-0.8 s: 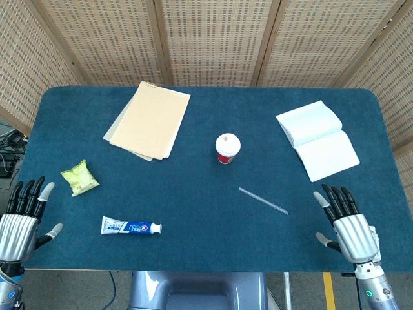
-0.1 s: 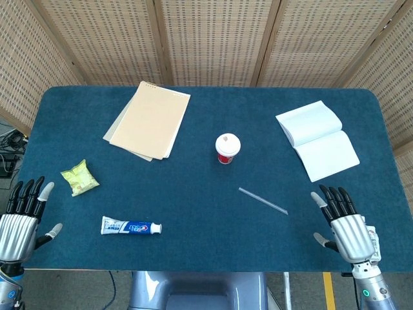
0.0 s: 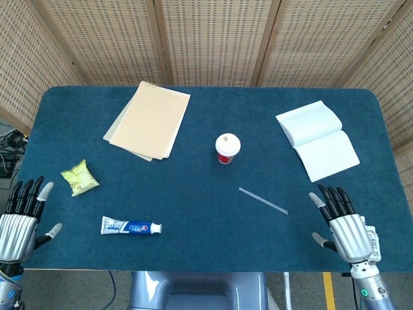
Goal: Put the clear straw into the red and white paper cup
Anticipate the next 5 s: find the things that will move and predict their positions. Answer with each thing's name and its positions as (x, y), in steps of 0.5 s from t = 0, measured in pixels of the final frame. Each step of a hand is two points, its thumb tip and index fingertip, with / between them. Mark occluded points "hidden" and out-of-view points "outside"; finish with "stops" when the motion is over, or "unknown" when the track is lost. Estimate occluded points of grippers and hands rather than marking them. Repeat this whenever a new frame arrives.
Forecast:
left robot hand: (60, 225)/(52, 183) (59, 223)/(49, 180) (55, 221)/(44, 177) (54, 220)/(43, 175) (55, 219)/(45, 175) (56, 219)/(46, 175) (57, 219)/(47, 175) stops
right robot hand: (314, 234)/(310, 194) (281, 225)/(277, 201) (248, 212)/(246, 196) (236, 204)/(237, 192) (239, 202)/(240, 191) (241, 201)/(241, 190) (245, 197)/(245, 188) (248, 195)/(249, 187) (249, 197)/(250, 190) stops

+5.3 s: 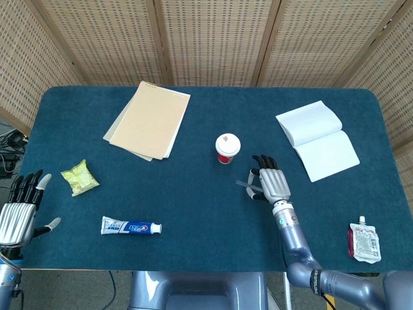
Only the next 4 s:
clear straw: (259, 189) (252, 158) (255, 132) (240, 127) (232, 123) (228, 123) (229, 124) (228, 131) (225, 139)
right robot hand: (247, 188)/(249, 184) (251, 158)/(252, 154) (256, 131)/(258, 127) (241, 125)/(243, 122) (233, 120)/(235, 117) (229, 118)/(232, 116) (230, 120)/(232, 117) (230, 124)/(234, 113) (229, 129)/(234, 105)

